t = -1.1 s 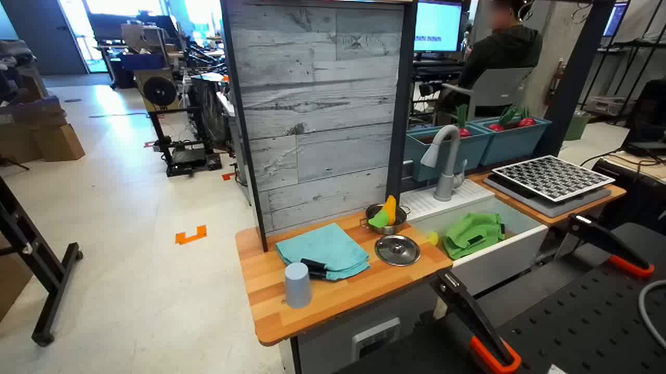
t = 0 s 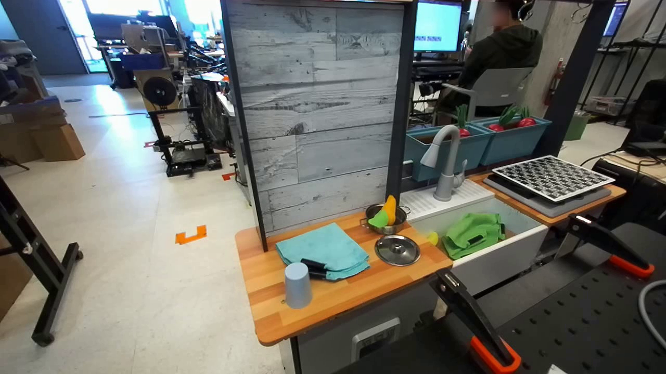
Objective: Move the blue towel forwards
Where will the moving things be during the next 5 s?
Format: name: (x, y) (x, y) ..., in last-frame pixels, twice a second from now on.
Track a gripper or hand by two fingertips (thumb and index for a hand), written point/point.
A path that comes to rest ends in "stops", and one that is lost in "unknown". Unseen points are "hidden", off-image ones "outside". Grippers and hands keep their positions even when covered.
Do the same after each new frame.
blue towel: (324, 252) (324, 252) (324, 252) (324, 252) (324, 252) (324, 252) (324, 252) (324, 253) (324, 253) (330, 260) (338, 267)
human hand: outside outside (446, 60)/(442, 58) outside outside outside (431, 72)/(426, 71) stops
gripper: outside (564, 75)/(499, 57) (475, 167)/(416, 158) (406, 213)/(355, 206) (372, 233)/(330, 226) (350, 237)/(310, 231) (341, 243)/(301, 239) (339, 251)/(299, 249) (340, 253)/(300, 253) (343, 258)/(303, 261) (357, 271)/(316, 275)

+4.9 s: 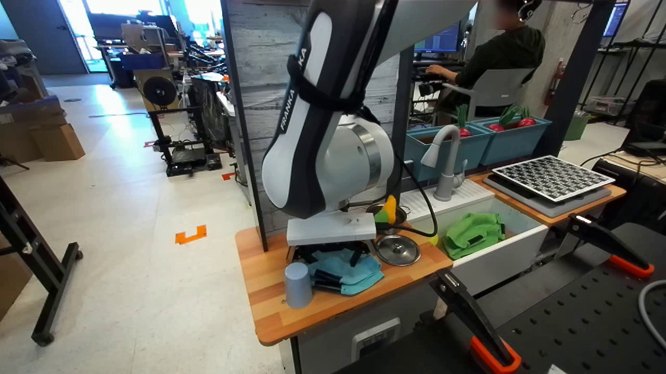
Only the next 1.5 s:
blue towel: (336, 266) (354, 274) (364, 277) (363, 276)
gripper: (356, 270)/(315, 274) (370, 276)/(327, 281) (380, 271)/(336, 275) (384, 252)/(339, 255)

